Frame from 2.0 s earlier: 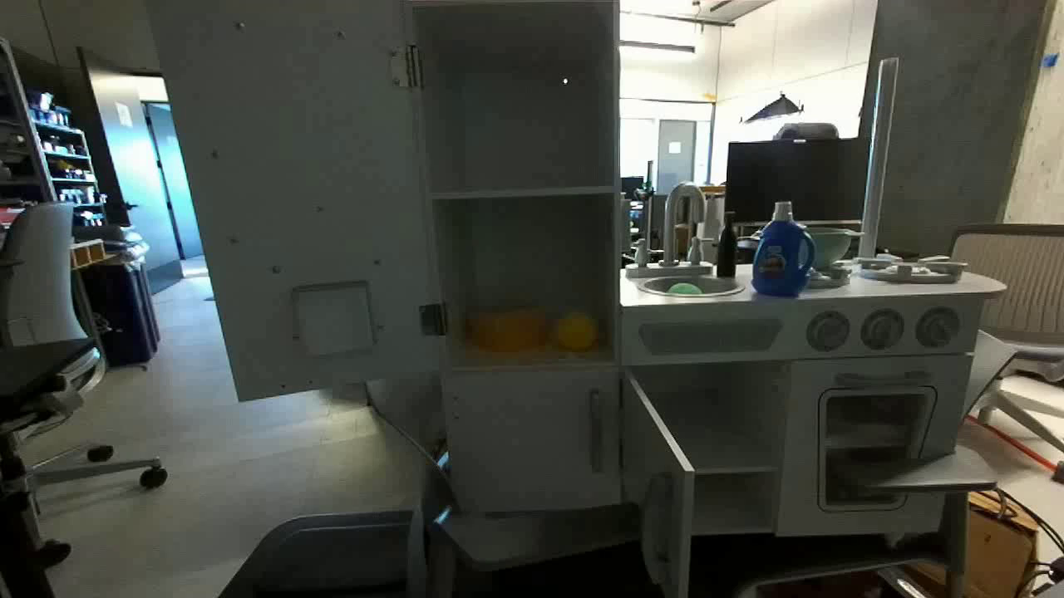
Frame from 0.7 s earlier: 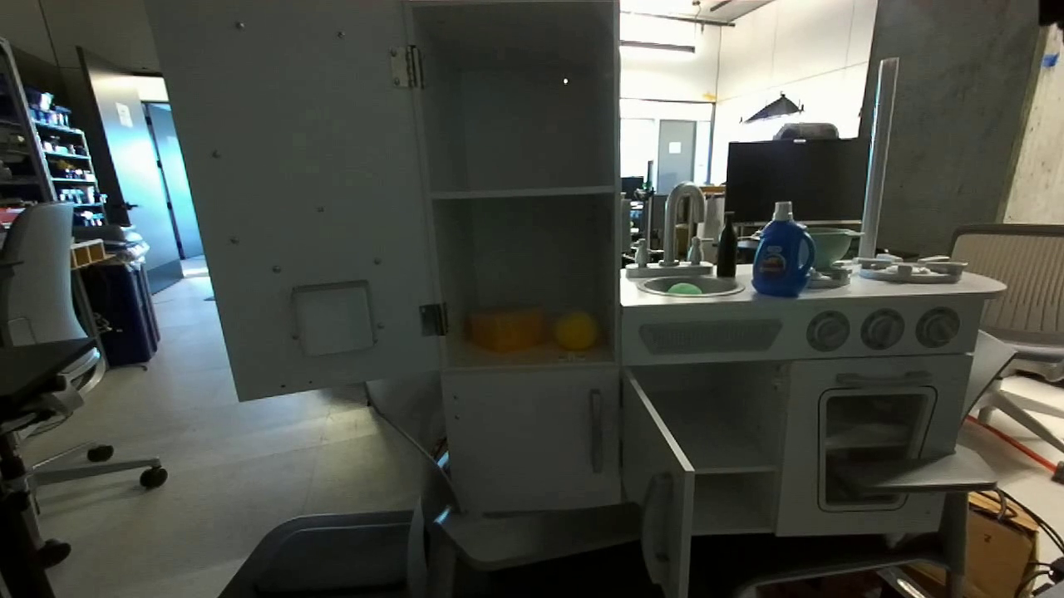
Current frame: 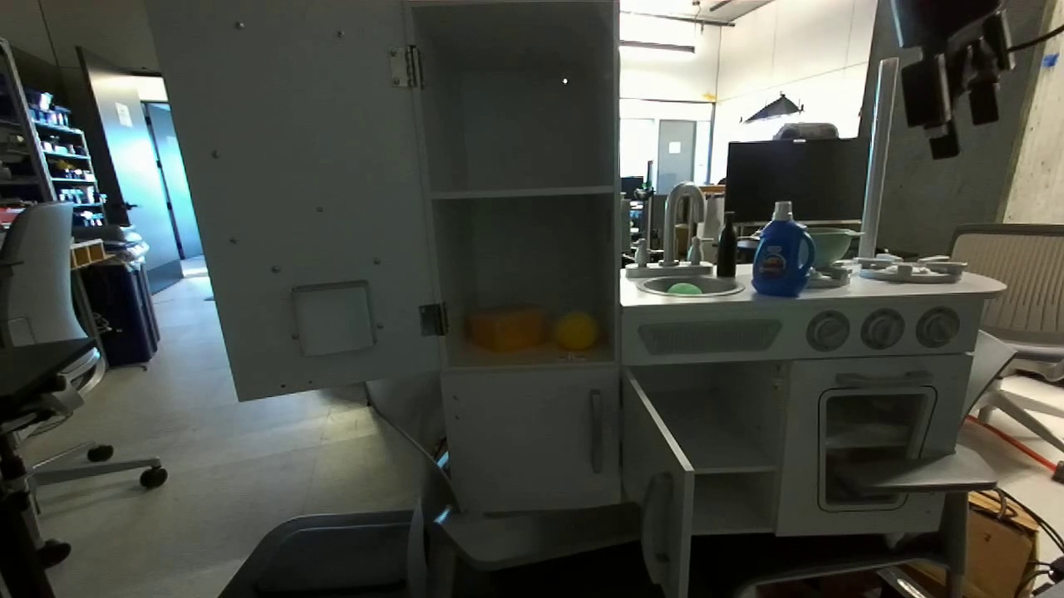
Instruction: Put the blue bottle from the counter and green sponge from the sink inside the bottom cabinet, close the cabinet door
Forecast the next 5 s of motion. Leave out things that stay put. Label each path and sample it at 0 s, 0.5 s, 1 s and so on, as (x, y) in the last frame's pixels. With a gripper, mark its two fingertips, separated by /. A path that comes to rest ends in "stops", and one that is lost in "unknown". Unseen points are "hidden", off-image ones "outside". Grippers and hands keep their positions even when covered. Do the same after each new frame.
blue detergent bottle: (781, 256) (781, 256) (781, 256) (781, 256) (781, 256) (781, 256) (781, 256) (777, 245) (806, 212) (867, 205) (848, 270)
gripper: (985, 123)/(948, 156) (860, 199)/(834, 218) (816, 208)/(793, 223) (793, 221)/(772, 236) (788, 231)/(767, 247) (787, 237)/(766, 253) (780, 245)/(765, 257) (775, 248)/(765, 256) (788, 210)/(785, 216) (861, 188)/(866, 194) (824, 260)/(823, 275)

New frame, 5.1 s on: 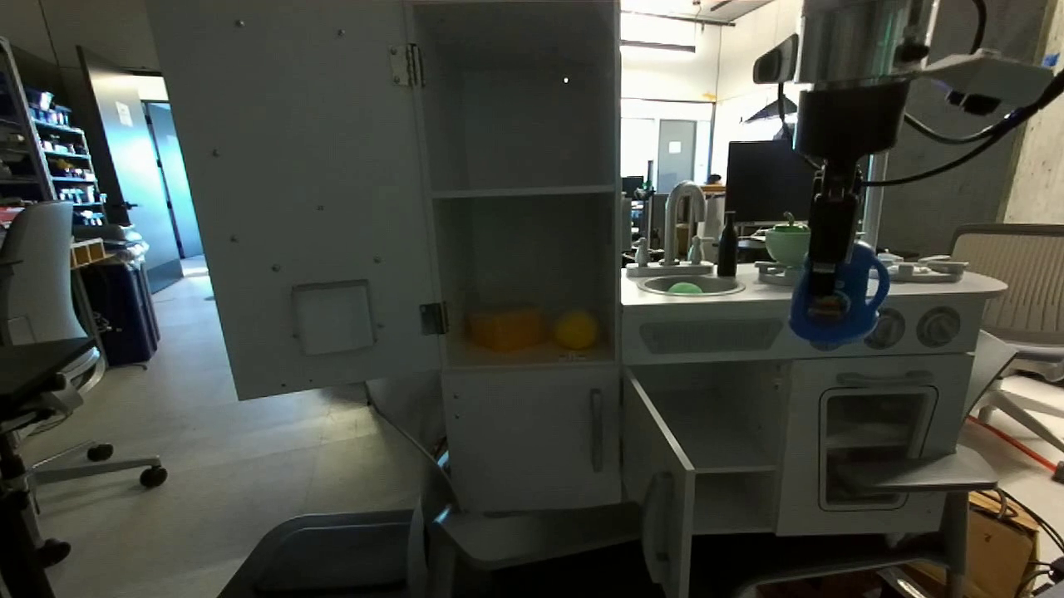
blue detergent bottle: (838, 291) (831, 334) (813, 379) (800, 394) (788, 409) (768, 419) (743, 423) (731, 426) (727, 427) (722, 428) (726, 444)
gripper: (822, 273)/(820, 291) (835, 304)/(830, 328) (796, 365)/(788, 392) (772, 407)/(768, 437) (773, 392)/(773, 421) (750, 400)/(751, 429) (726, 400)/(728, 429) (705, 412)/(709, 441) (692, 411)/(696, 439) (692, 398)/(696, 431) (690, 385)/(696, 439)

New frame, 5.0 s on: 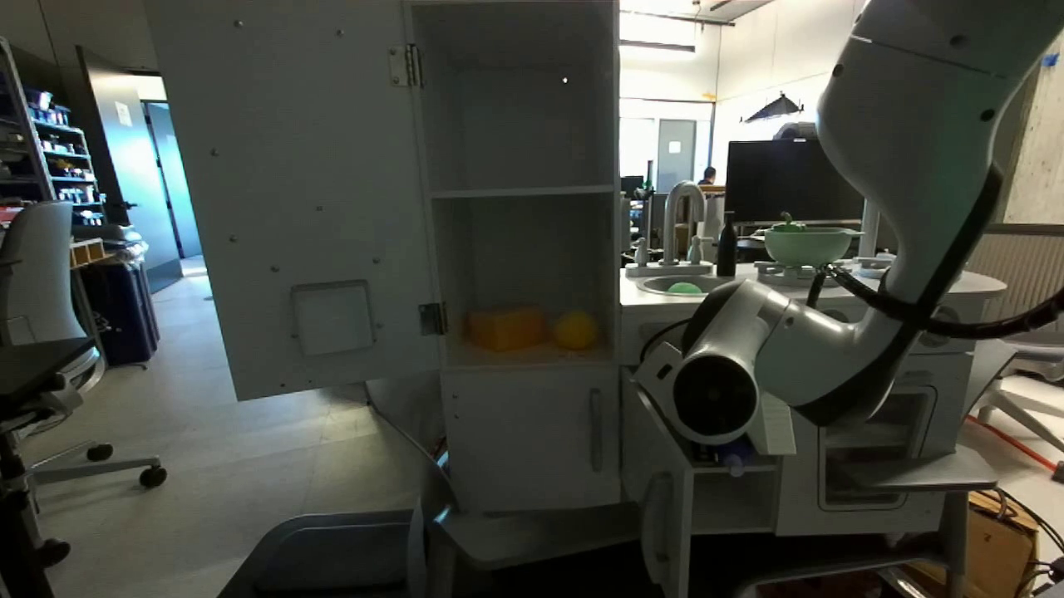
gripper: (690, 385)/(696, 439) (688, 385)/(694, 439) (680, 396)/(687, 452) (665, 401)/(685, 461) (711, 363)/(752, 419) (734, 238)/(766, 281) (730, 126)/(740, 153) (716, 164)/(714, 186) (693, 203)/(680, 223) (706, 209)/(689, 227) (714, 248)/(694, 263)

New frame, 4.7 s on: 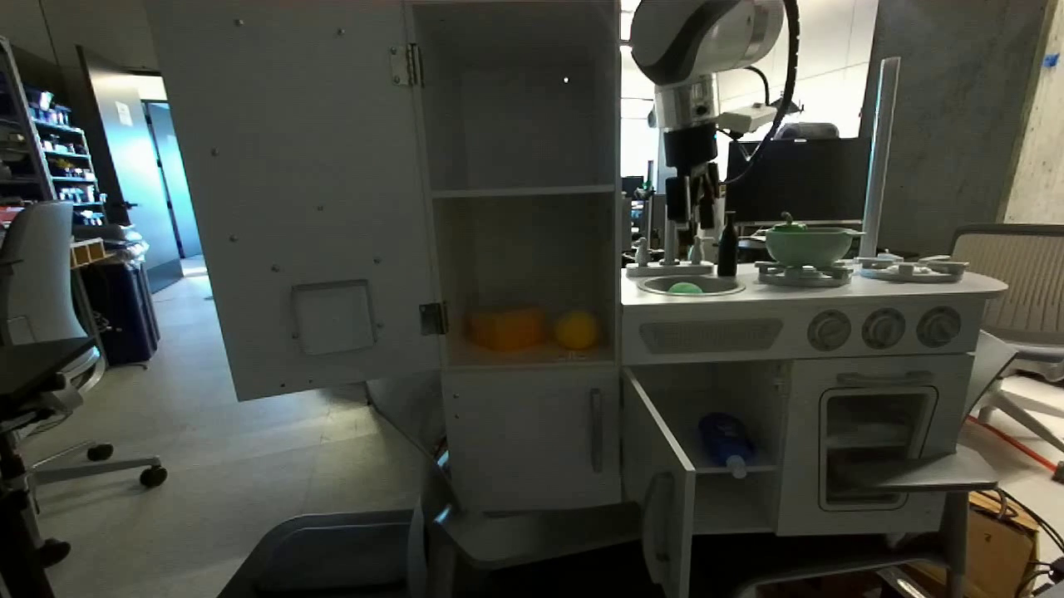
round green sponge: (685, 292) (685, 292) (685, 292) (685, 292) (685, 292) (685, 292) (686, 290) (696, 270) (710, 243) (722, 226) (733, 211)
gripper: (708, 228)/(690, 244) (712, 255)/(692, 270) (703, 270)/(683, 285) (704, 283)/(684, 298) (699, 285)/(678, 301) (698, 296)/(678, 313) (692, 301)/(681, 310) (694, 283)/(690, 287) (711, 242)/(710, 246) (731, 233)/(732, 238) (728, 208)/(730, 214)

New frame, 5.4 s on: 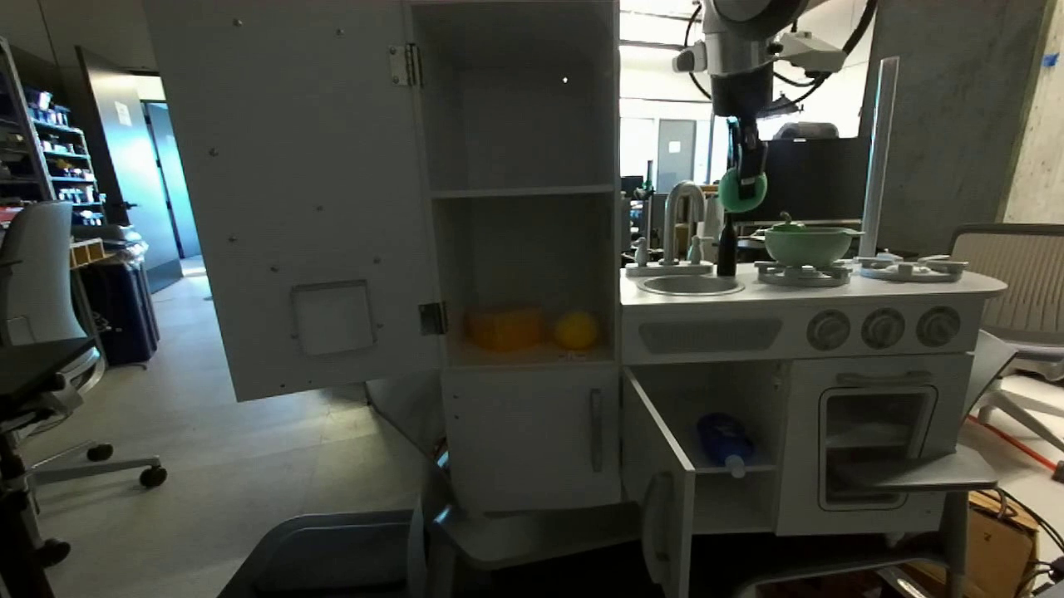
round green sponge: (743, 189) (764, 227) (785, 264) (783, 323) (808, 385) (802, 412) (758, 451) hidden hidden hidden hidden
gripper: (744, 190)/(747, 197) (748, 236)/(755, 242) (781, 265)/(795, 272) (774, 323)/(788, 333) (804, 378)/(817, 392) (796, 405)/(806, 420) (756, 443)/(764, 459) (716, 448)/(723, 463) (682, 428)/(687, 443) (675, 406)/(678, 420) (675, 402)/(681, 429)

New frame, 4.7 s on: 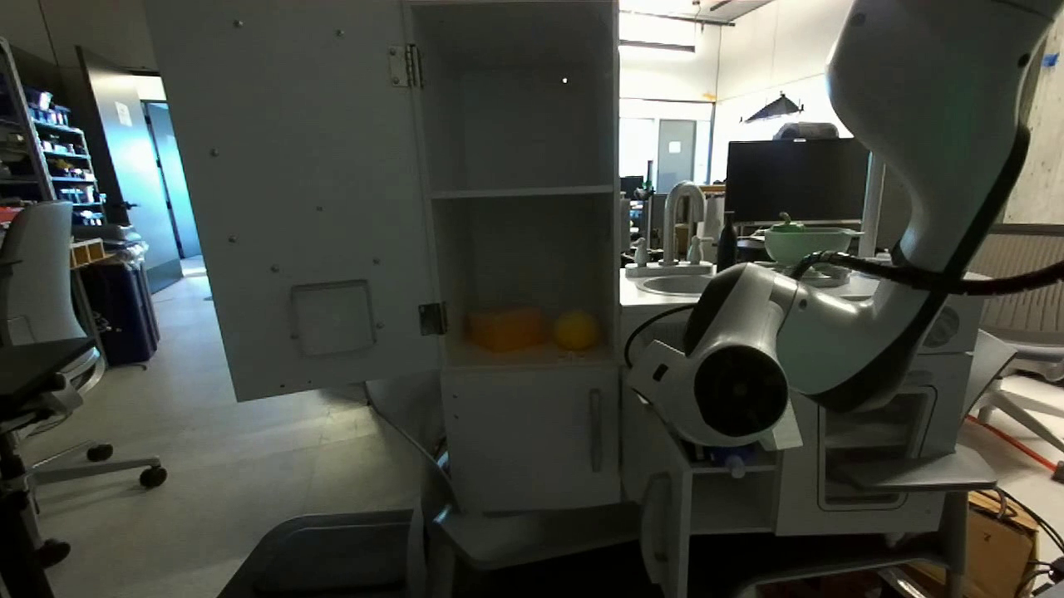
small white cabinet door: (657, 488) (655, 488) (655, 488) (658, 488) (658, 488) (658, 488) (658, 488) (658, 488) (658, 488) (672, 487) (704, 470)
gripper: (676, 407)/(679, 421) (676, 397)/(683, 438) (677, 391)/(685, 447) (685, 396)/(698, 454) (668, 389)/(697, 444) (712, 325)/(763, 369) (685, 298)/(738, 349) (609, 373)/(641, 443) (601, 459)/(623, 534) (617, 448)/(635, 514) (659, 420)/(682, 478)

